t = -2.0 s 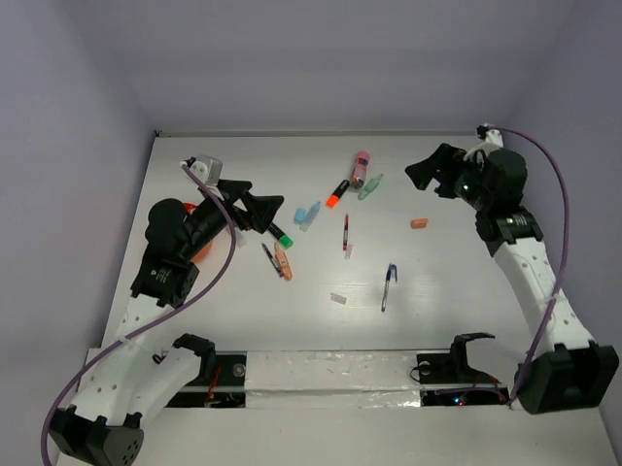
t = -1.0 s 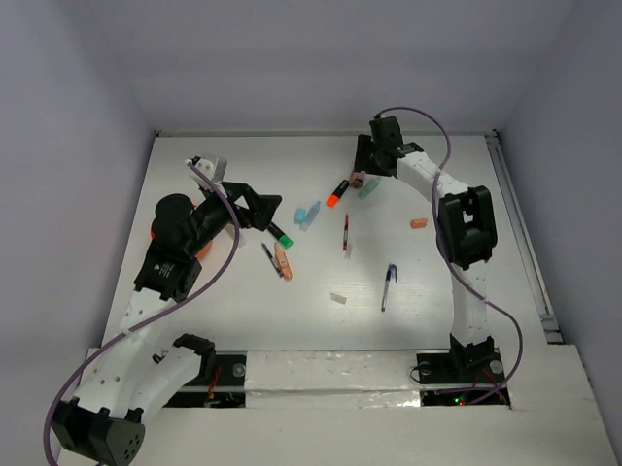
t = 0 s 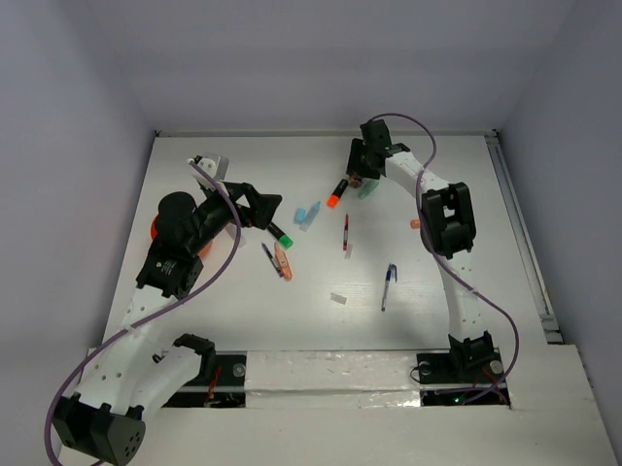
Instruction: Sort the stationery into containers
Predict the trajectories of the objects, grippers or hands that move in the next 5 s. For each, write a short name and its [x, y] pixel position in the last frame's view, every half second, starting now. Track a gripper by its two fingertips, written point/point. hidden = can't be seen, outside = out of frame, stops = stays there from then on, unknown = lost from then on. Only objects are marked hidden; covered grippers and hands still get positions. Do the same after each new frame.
pink-capped clear tube: [357, 170] [360, 160] [329, 179] [320, 192] [311, 203] [309, 207] [269, 202] [202, 195] hidden hidden hidden
robot's left gripper: [248, 185]/[280, 195] [254, 189]/[285, 197] [278, 188]/[299, 186] [292, 190]/[309, 183] [300, 187]/[312, 182] [303, 193]/[314, 188] [300, 192]/[308, 189] [174, 171]/[186, 162] [139, 200]/[152, 191] [146, 192]/[159, 184] [151, 198]/[164, 190]
robot's right gripper: [350, 172]/[365, 175] [352, 164]/[367, 167] [325, 185]/[336, 182] [314, 207]/[321, 198] [306, 218]/[312, 209] [305, 218]/[311, 210] [305, 220]/[315, 208] [341, 224]/[362, 215] stops

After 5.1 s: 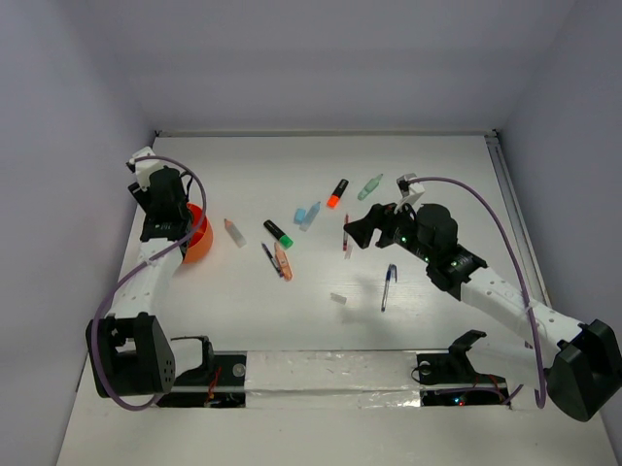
black highlighter with green cap: [278, 234] [278, 234] [278, 234] [278, 234] [277, 234] [277, 235] [279, 229] [259, 204] [216, 172] [203, 193] hidden
robot's left gripper: [151, 198]/[164, 191] [149, 201]/[172, 188] [158, 180]/[187, 166] [205, 199]/[233, 197] [237, 197]/[268, 210] [236, 198]/[269, 212] [236, 199]/[269, 214] [236, 197]/[269, 212] stops
robot's right gripper: [344, 224]/[365, 218] [344, 224]/[366, 218] [349, 227]/[354, 225] [294, 223]/[306, 218] [270, 219]/[287, 209] [264, 229]/[277, 220] [270, 225]/[276, 220] [246, 187]/[253, 183] [204, 149]/[209, 146] [192, 174]/[196, 172] [188, 187]/[191, 186]

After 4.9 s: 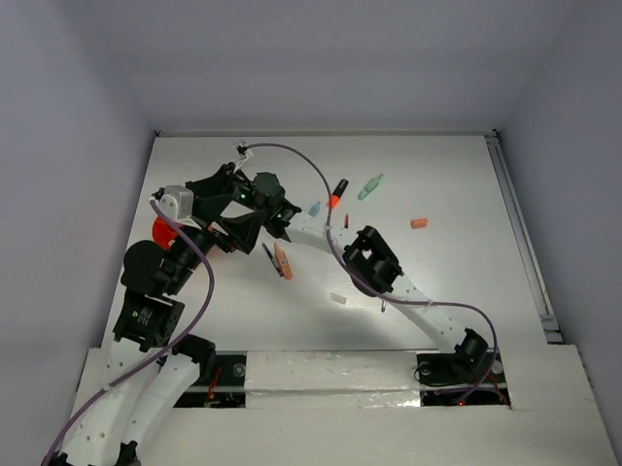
black highlighter with orange cap: [337, 193] [337, 193] [337, 193] [337, 193] [337, 193] [337, 193] [337, 193] [337, 193] [336, 193] [335, 196] [318, 200]
robot's left gripper: [233, 194]/[266, 209] [232, 194]/[265, 208] [233, 194]/[265, 208] [232, 194]/[265, 208] [228, 195]/[261, 211] [232, 198]/[265, 214] [238, 200]/[270, 218] [239, 201]/[270, 218] [239, 200]/[271, 217] [248, 200]/[277, 204] [283, 204]/[305, 199]
robot's right gripper: [187, 185]/[190, 183] [189, 190]/[193, 188] [191, 193]/[194, 192] [191, 207]/[200, 203] [243, 158]/[252, 156] [340, 168]/[364, 170] [332, 182]/[351, 185] [324, 193]/[345, 193] [332, 196]/[340, 195] [337, 192]/[345, 191] [315, 208]/[322, 204]

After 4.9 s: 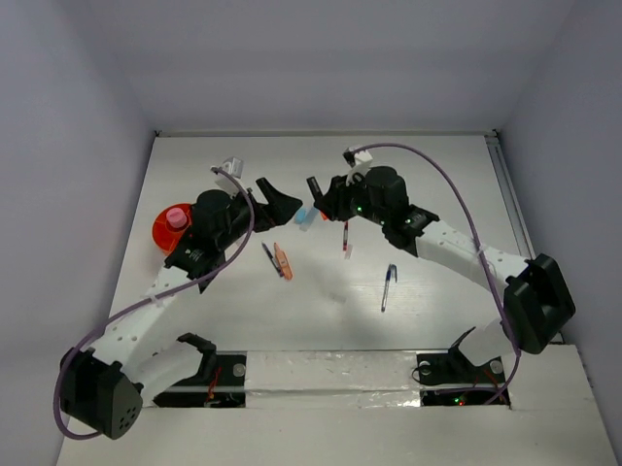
black highlighter with orange cap: [319, 198] [314, 207] [311, 213] [272, 205] hidden hidden hidden hidden [200, 215] hidden hidden
robot's left gripper: [277, 207]/[300, 201] [298, 199]/[311, 195] [309, 192]/[311, 192] [276, 190]/[279, 189] [198, 183]/[201, 181] [181, 190]/[184, 188] [186, 199]/[188, 198] [178, 206]/[196, 195] [180, 156]/[216, 138] [219, 188]/[254, 187] [224, 205]/[257, 210]
robot's right gripper: [317, 200]/[325, 196] [311, 211]/[318, 207] [306, 216]/[313, 212] [314, 235]/[334, 220] [336, 252]/[356, 239] [337, 250]/[357, 237] [339, 251]/[359, 237] [340, 252]/[360, 238] [342, 252]/[347, 250] [328, 249]/[335, 246] [313, 237]/[324, 233]

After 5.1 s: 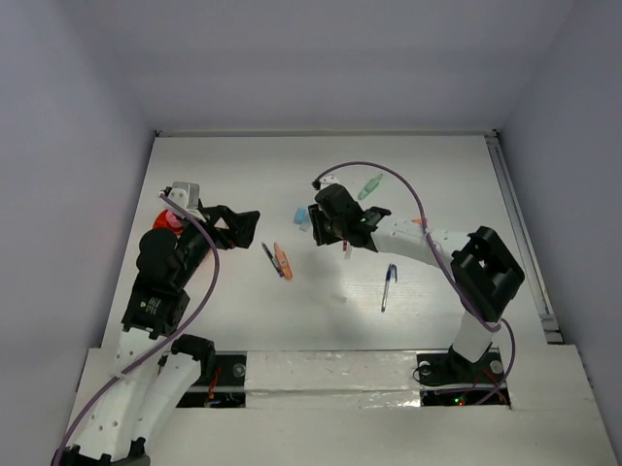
light blue highlighter: [310, 217] [310, 217] [310, 217] [312, 215] [316, 213] [319, 211] [321, 207] [321, 217] [317, 218] [310, 219] [285, 207]
robot's left gripper: [224, 207]/[258, 212] [225, 209]/[259, 216] [227, 210]/[262, 216] [230, 211]/[264, 216] [230, 211]/[264, 216] [237, 211]/[270, 217] [284, 227]/[300, 229] [316, 228]/[327, 229] [322, 220]/[325, 220] [313, 221]/[316, 222] [279, 203]/[282, 204]
robot's right gripper: [316, 234]/[326, 231] [343, 210]/[354, 209] [314, 208]/[337, 204] [310, 209]/[326, 208] [314, 211]/[326, 209] [320, 212]/[327, 211] [326, 195]/[333, 194] [315, 206]/[322, 205] [312, 207]/[318, 206] [305, 211]/[318, 208] [323, 204]/[326, 200]

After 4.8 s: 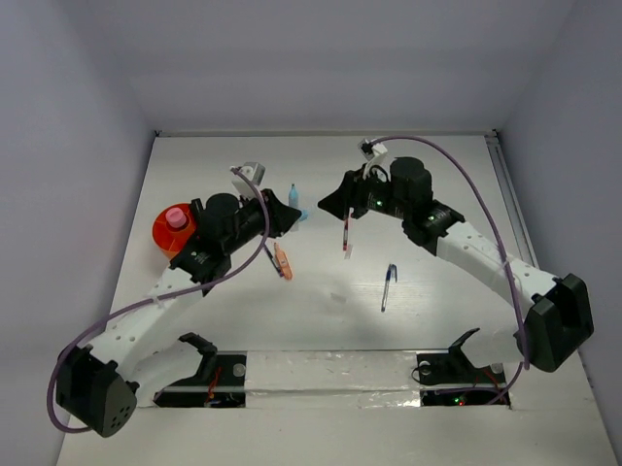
light blue highlighter: [294, 208] [273, 206] [262, 186] [259, 183] [260, 183] [285, 203] [315, 225] [324, 221] [330, 215] stops
light blue cap: [300, 217] [300, 217] [300, 217] [301, 216] hidden hidden [341, 183] [337, 183] [333, 184] [330, 187] [329, 191]
robot's left gripper: [296, 210]/[299, 211] [275, 208]/[278, 209] [267, 187]/[269, 189] [264, 185]/[267, 186] [264, 184]/[267, 185] [271, 198]/[274, 199] [315, 228]/[317, 229] [329, 227]/[332, 228] [333, 217]/[336, 218] [334, 215]/[337, 216] [331, 210]/[334, 211]
robot's right gripper: [317, 204]/[327, 198] [305, 213]/[312, 201] [302, 227]/[309, 206] [295, 226]/[300, 205] [296, 218]/[298, 211] [302, 207]/[307, 202] [334, 174]/[342, 173] [341, 164]/[348, 165] [331, 172]/[338, 173] [326, 175]/[334, 175] [326, 180]/[334, 180]

